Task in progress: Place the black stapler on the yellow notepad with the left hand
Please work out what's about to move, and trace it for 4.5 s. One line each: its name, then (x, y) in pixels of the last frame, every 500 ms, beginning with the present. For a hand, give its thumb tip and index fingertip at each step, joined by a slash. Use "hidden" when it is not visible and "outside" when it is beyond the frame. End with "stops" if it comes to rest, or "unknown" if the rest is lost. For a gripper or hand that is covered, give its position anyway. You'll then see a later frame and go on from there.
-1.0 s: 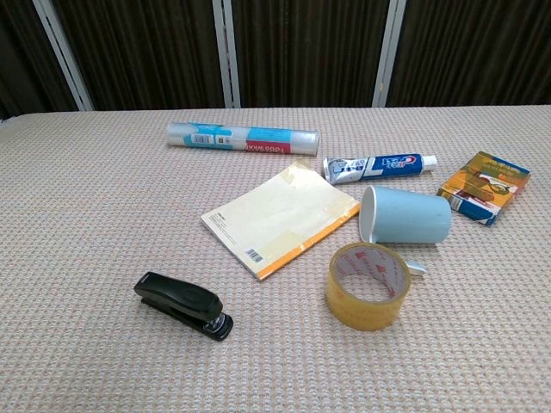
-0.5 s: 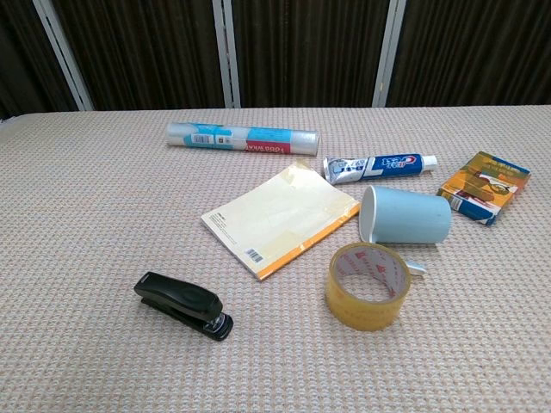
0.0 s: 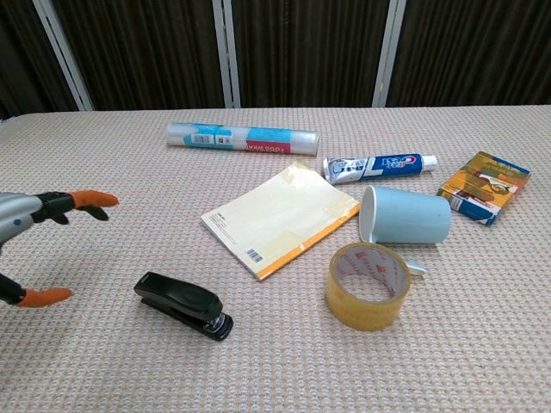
black stapler: (183, 305) (183, 305) (185, 303) (190, 291) (169, 213) (263, 208) (255, 206) (260, 218) stops
left robot hand: (71, 293)/(118, 202) (159, 312)/(206, 236) (182, 308)/(214, 268) (195, 299)/(204, 272) (173, 223)/(179, 194) (271, 218)/(275, 192) (264, 213)/(266, 190) (265, 231)/(287, 165) (250, 216)/(275, 123) (56, 216)/(105, 106)

